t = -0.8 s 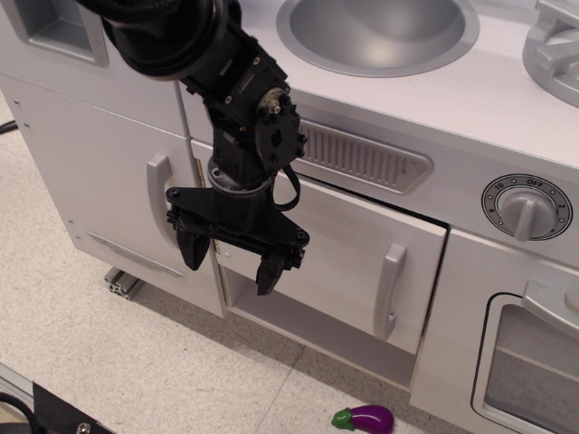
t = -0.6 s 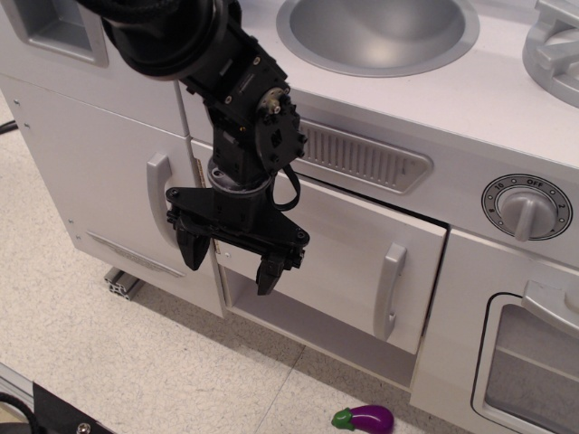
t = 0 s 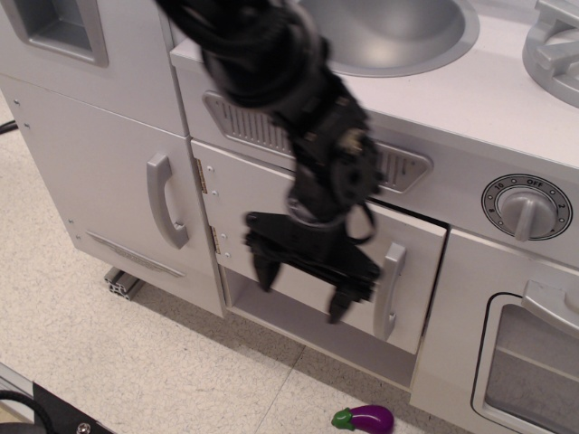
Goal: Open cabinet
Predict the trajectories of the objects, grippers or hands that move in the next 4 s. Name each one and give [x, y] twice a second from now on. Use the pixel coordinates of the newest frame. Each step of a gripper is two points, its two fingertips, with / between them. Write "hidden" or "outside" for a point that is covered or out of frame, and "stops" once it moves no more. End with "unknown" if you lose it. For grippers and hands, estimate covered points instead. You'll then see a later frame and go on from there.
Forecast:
white cabinet door with gray handle: [319, 246] [319, 246] [319, 246] [316, 252] [297, 275] [300, 273] [294, 275] [276, 284] [258, 293]
black robot gripper: [266, 291]/[333, 323] [315, 288]/[380, 317] [350, 287]/[414, 313] [358, 308]/[386, 322] [313, 349]/[335, 358] [312, 278]/[366, 300] [305, 243]/[376, 275] [290, 262]/[354, 297] [276, 281]/[332, 319]

